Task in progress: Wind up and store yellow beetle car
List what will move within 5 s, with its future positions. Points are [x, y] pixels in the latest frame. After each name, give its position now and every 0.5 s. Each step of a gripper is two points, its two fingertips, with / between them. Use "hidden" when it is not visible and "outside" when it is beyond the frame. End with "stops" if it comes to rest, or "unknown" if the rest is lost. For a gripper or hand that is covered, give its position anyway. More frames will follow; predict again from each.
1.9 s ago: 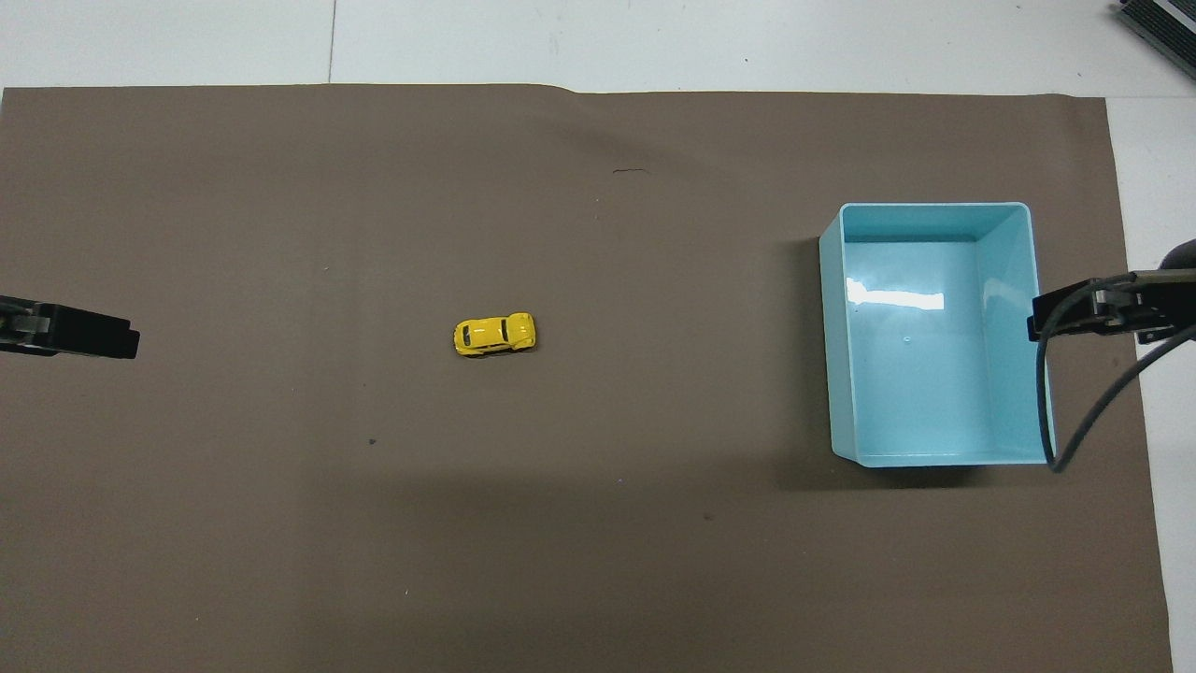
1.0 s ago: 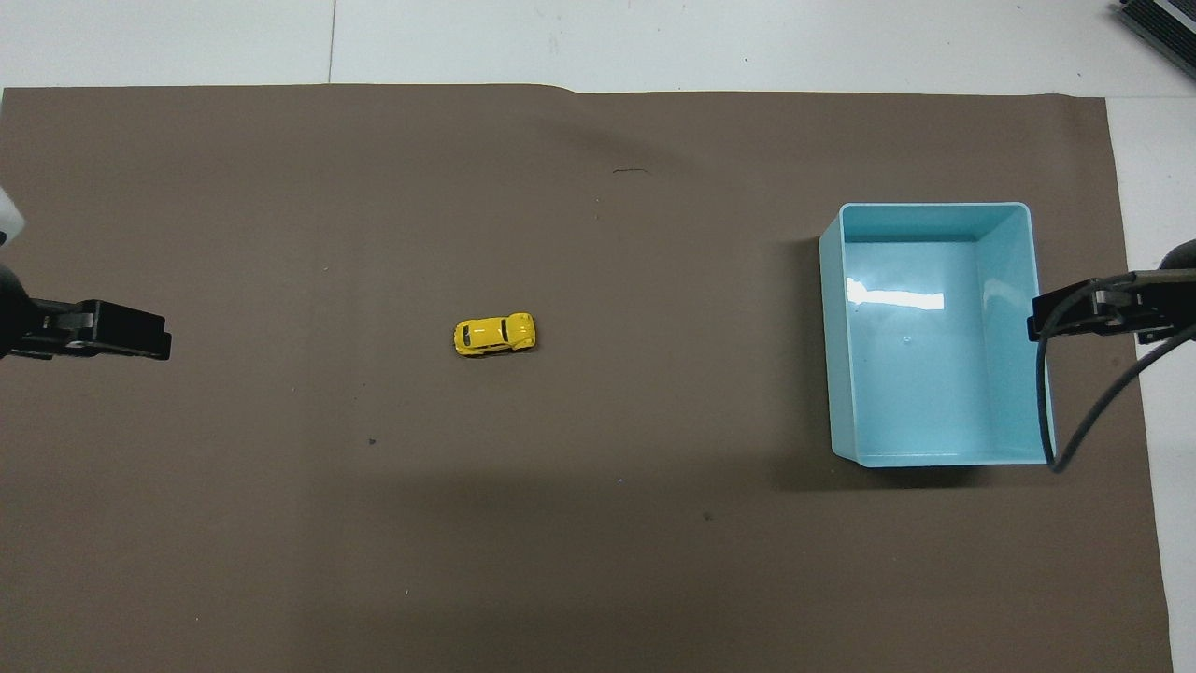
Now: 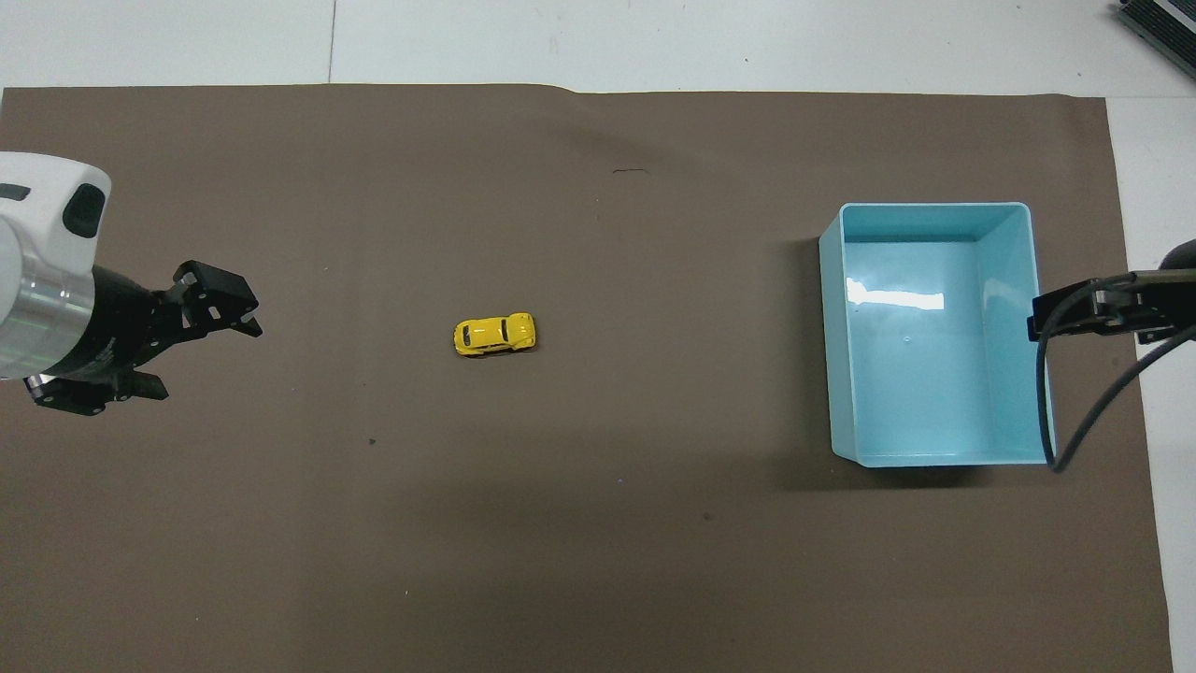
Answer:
yellow beetle toy car: [495, 335] [495, 335] [495, 335] [495, 335] [495, 335] [495, 335] [499, 333] [498, 335] [447, 331] [395, 323] [429, 325]
robot's left gripper: [245, 325]/[157, 383] [313, 291]/[266, 377] [390, 284]/[384, 369] [471, 308]/[479, 379] [468, 295]/[485, 360] [472, 299]/[490, 360] [486, 316]/[492, 346] [486, 316]/[489, 347] [435, 312]/[437, 343] [382, 305]/[382, 336] [378, 295]/[378, 352]

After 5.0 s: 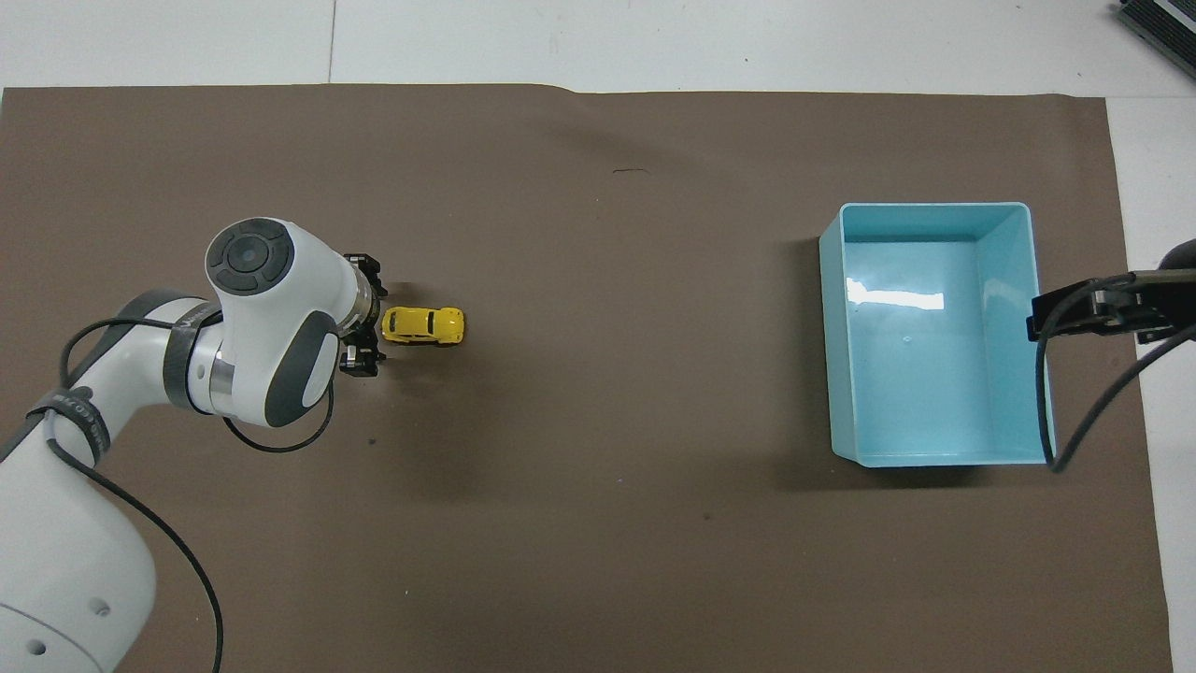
yellow beetle toy car: [422, 325] [656, 324] [763, 320] stops
robot's left gripper: [378, 296]/[378, 351] [377, 279]/[376, 343] [369, 255]/[359, 323] [360, 236]/[331, 305] [331, 234]/[271, 291] [304, 270]/[220, 292] [257, 296]/[166, 298] [230, 294]/[131, 296] [200, 306]/[93, 305] [194, 309]/[86, 308] [183, 346]/[73, 345]
robot's right gripper: [1139, 331]/[1037, 329] [1139, 331]/[1037, 329] [1139, 331]/[1037, 329] [1139, 331]/[1037, 329] [1139, 331]/[1037, 329] [1147, 332]/[1044, 330] [1159, 346]/[1054, 340] [1153, 352]/[1047, 332] [1126, 360]/[1027, 313] [1062, 378]/[984, 303] [970, 369]/[925, 277]

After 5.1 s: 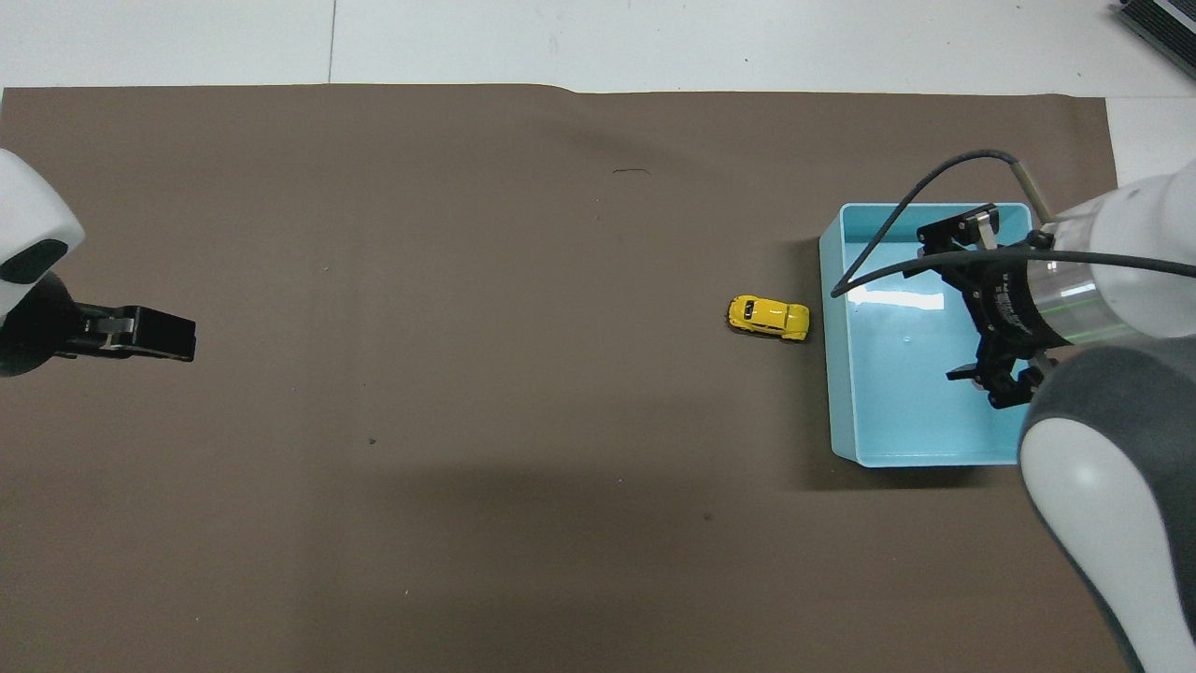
yellow beetle toy car: [768, 318] [768, 318] [768, 318] [768, 318] [768, 318] [768, 318] [768, 319] [772, 315] [774, 308] [759, 313] [741, 331]
robot's left gripper: [183, 346]/[73, 345] [177, 342]/[69, 339] [161, 316]/[53, 316] [163, 333]/[54, 332] stops
robot's right gripper: [955, 367]/[914, 275] [884, 347]/[860, 262] [824, 333]/[815, 258] [798, 347]/[795, 279] [773, 348]/[772, 283] [762, 346]/[762, 284] [762, 344]/[762, 290] [763, 333]/[762, 299] [772, 320]/[769, 283] [761, 332]/[753, 293] [736, 352]/[722, 314]

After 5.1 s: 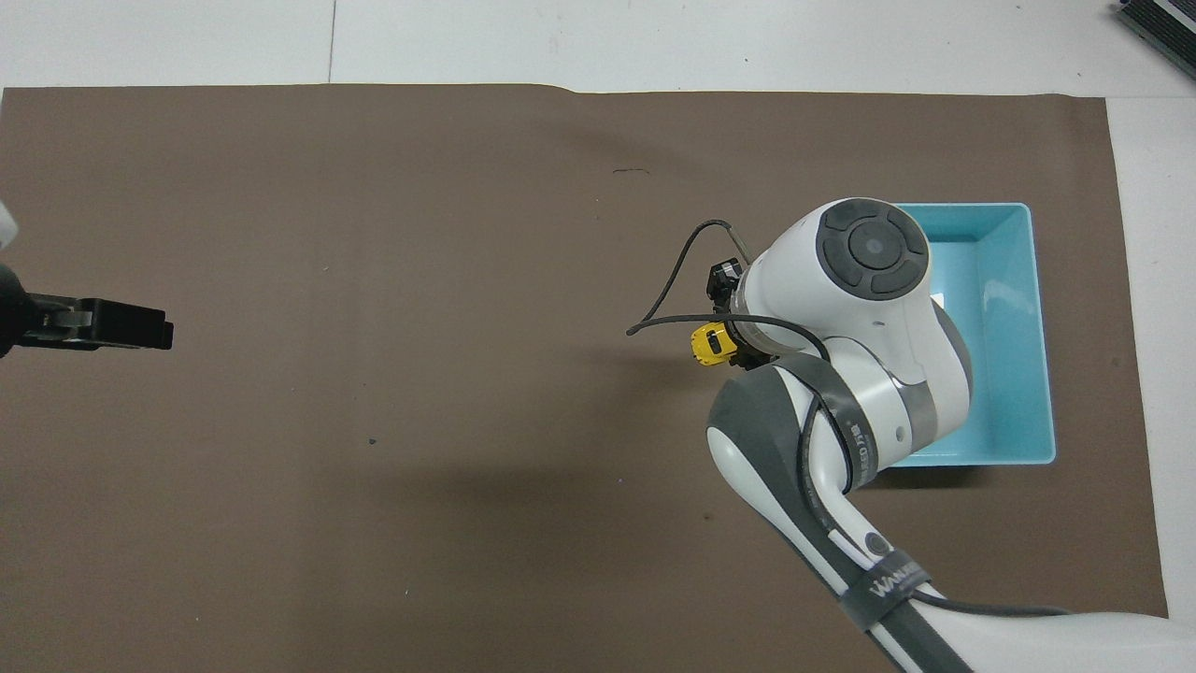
yellow beetle toy car: [736, 336] [785, 329] [854, 324] [933, 323] [966, 330] [946, 344] [925, 352] [913, 357] stops
robot's right gripper: [738, 357]/[721, 321] [794, 351]/[768, 319] [861, 341]/[828, 316] [941, 337]/[903, 321] [979, 340]/[940, 337] [962, 352]/[925, 355] [935, 361]/[900, 364] [930, 363]/[892, 367] [971, 337]/[904, 344] [1000, 308]/[924, 314] [1060, 293]/[972, 297]

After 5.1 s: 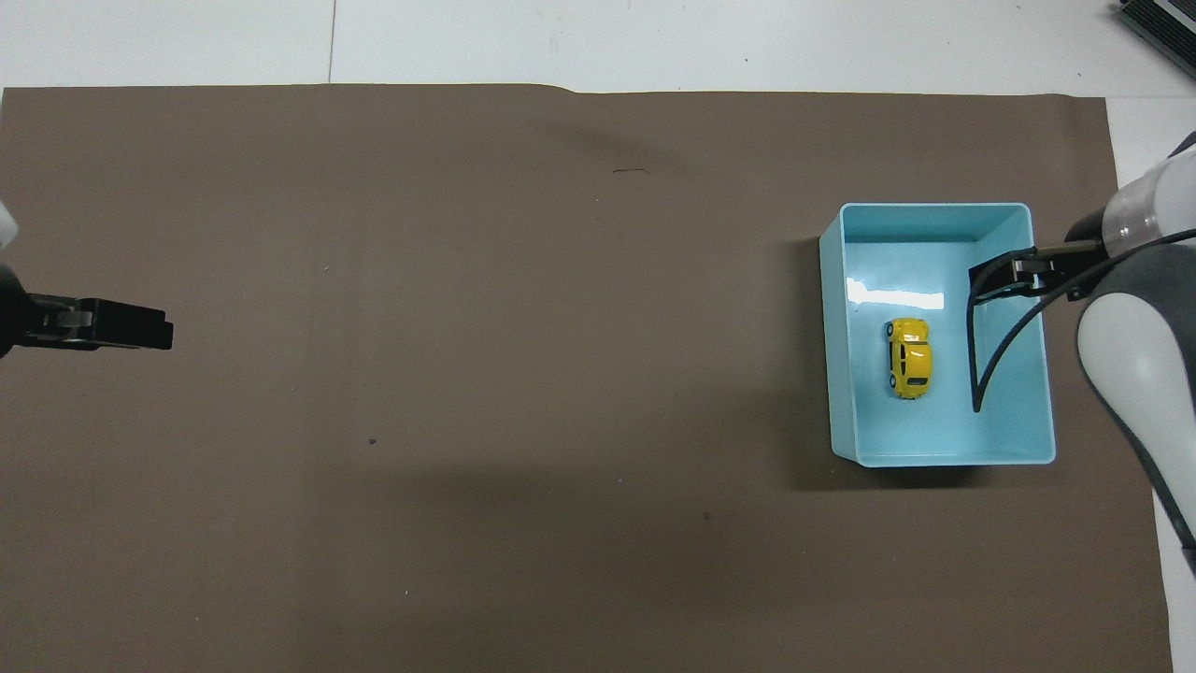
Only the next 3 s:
robot's right gripper: [1066, 290]/[977, 295] [1090, 296]/[995, 301] [1074, 295]/[979, 301] [1087, 297]/[992, 299] [1107, 312]/[1010, 317] stops

